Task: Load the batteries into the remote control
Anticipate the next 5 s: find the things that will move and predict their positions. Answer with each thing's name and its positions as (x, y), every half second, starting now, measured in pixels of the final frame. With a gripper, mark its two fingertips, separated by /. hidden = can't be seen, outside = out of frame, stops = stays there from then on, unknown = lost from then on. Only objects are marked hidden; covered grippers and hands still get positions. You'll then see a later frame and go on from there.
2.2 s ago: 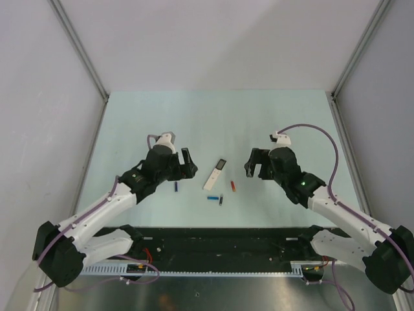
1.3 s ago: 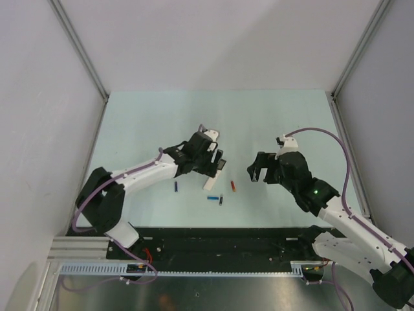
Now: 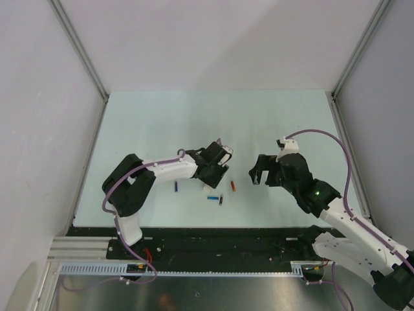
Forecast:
white remote control: (215, 175) (221, 166) (230, 163) (232, 167) (233, 169) (235, 170) (239, 171) (242, 172) (247, 170) (242, 168) (240, 168)
robot's left gripper: (207, 179)/(216, 185) (210, 178)/(215, 181) (227, 164)/(230, 167) (232, 173)/(232, 175) (233, 178)/(232, 180) (235, 181)/(233, 183) (236, 181)/(234, 184) (229, 165)/(226, 172) (205, 152)/(223, 156) (212, 166)/(229, 172) (221, 169)/(235, 177)
robot's right gripper: (250, 172)/(271, 171) (251, 171)/(272, 171) (251, 167)/(268, 166) (243, 166)/(251, 161) (240, 162)/(246, 156) (235, 159)/(240, 154) (235, 158)/(236, 156) (242, 159)/(245, 157) (248, 155)/(255, 155) (239, 154)/(246, 153) (233, 157)/(241, 157)

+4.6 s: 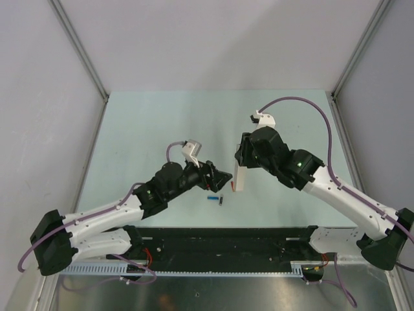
white remote control: (240, 168) (239, 168) (239, 169) (238, 169) (237, 170) (230, 171) (229, 171) (228, 171) (230, 172) (234, 175) (234, 176)
robot's left gripper: (216, 167)/(231, 175) (223, 168)/(237, 176) (231, 165)/(241, 172) (227, 166)/(241, 175) (212, 171)/(221, 181) (229, 173)/(229, 178) (232, 173)/(230, 176) (229, 172)/(227, 175) (229, 173)/(228, 174) (230, 173)/(229, 174) (228, 173)/(225, 176)
robot's right gripper: (237, 155)/(244, 154) (232, 158)/(239, 158) (229, 161)/(236, 160) (229, 161)/(236, 160) (235, 156)/(242, 156) (226, 157)/(231, 156) (226, 157)/(231, 156) (225, 157)/(230, 156) (225, 158)/(230, 157) (224, 162)/(228, 161) (228, 156)/(233, 156)

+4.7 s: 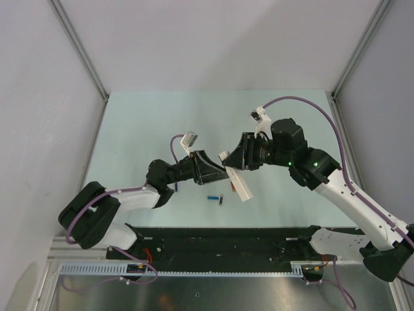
white remote control: (235, 176) (233, 176) (232, 176) (230, 176) (239, 158) (247, 147) (239, 160) (233, 160) (231, 161) stops
robot's left gripper: (231, 172)/(229, 174) (226, 177)/(222, 181) (229, 174)/(228, 181) (235, 171)/(233, 179) (235, 150)/(229, 158) (242, 147)/(235, 151) (236, 160)/(230, 165) (235, 163)/(229, 168) (234, 163)/(229, 167) stops
robot's right gripper: (224, 162)/(229, 161) (227, 157)/(233, 157) (221, 160)/(227, 160) (218, 162)/(224, 162) (233, 134)/(239, 134) (239, 130)/(246, 130) (229, 144)/(233, 144) (222, 144)/(226, 144) stops

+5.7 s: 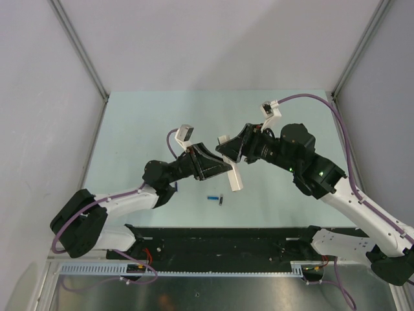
white remote control: (230, 163) (221, 167) (212, 167) (211, 156) (212, 154) (213, 156) (214, 157) stops
robot's left gripper: (234, 164)/(232, 165) (223, 172)/(222, 173) (215, 166)/(213, 168) (215, 154)/(213, 156) (215, 155)/(213, 157) (215, 157)/(213, 159) (218, 157)/(216, 158) (218, 160)/(216, 161) stops
robot's right gripper: (217, 147)/(228, 145) (225, 147)/(238, 145) (233, 152)/(239, 154) (234, 158)/(226, 162) (227, 163)/(219, 169) (232, 158)/(235, 154) (225, 169)/(235, 165) (230, 162)/(240, 159) (221, 168)/(228, 164) (220, 169)/(225, 166) (220, 169)/(223, 167)

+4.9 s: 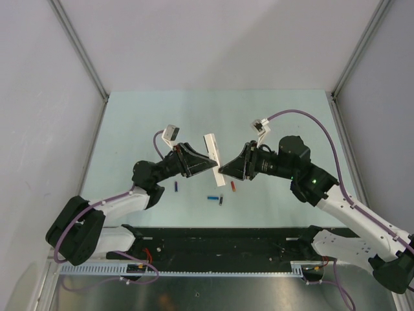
white remote control: (214, 160) (214, 160) (214, 160) (209, 154) (205, 146) (206, 147) (207, 147) (209, 148) (209, 150) (218, 153) (233, 157)
robot's left gripper: (218, 161)/(216, 161) (218, 160)/(216, 161) (217, 159)/(215, 159) (212, 153)/(210, 153) (207, 146)/(206, 146) (209, 146)/(207, 147) (210, 148)/(208, 148) (212, 150)/(210, 150) (213, 150)/(211, 150) (213, 150)/(207, 149) (200, 150)/(198, 154)
robot's right gripper: (220, 169)/(223, 167) (219, 170)/(222, 168) (218, 170)/(221, 168) (216, 178)/(218, 177) (217, 187)/(219, 185) (221, 177)/(227, 173) (213, 173)/(219, 168) (209, 170)/(216, 166) (209, 169)/(212, 167) (216, 172)/(221, 170) (236, 176)/(242, 174)

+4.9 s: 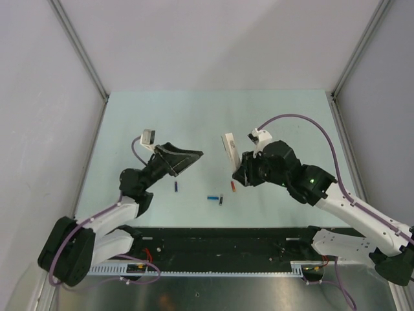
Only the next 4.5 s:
white remote control: (233, 157) (238, 156) (238, 157) (236, 159) (228, 163) (218, 169) (212, 172) (211, 173) (210, 174) (205, 169)
robot's left gripper: (202, 151)/(199, 154) (210, 161)/(212, 162) (225, 164)/(223, 166) (218, 163)/(211, 176) (204, 165)/(204, 177) (209, 160)/(208, 170) (208, 160)/(206, 170) (206, 159)/(204, 167) (207, 158)/(203, 168) (211, 164)/(206, 174)
robot's right gripper: (234, 175)/(240, 173) (240, 175)/(246, 173) (240, 176)/(246, 174) (237, 177)/(243, 175) (231, 188)/(236, 184) (222, 192)/(226, 188) (218, 194)/(222, 190) (217, 196)/(221, 191) (217, 196)/(221, 191) (209, 190)/(213, 185)

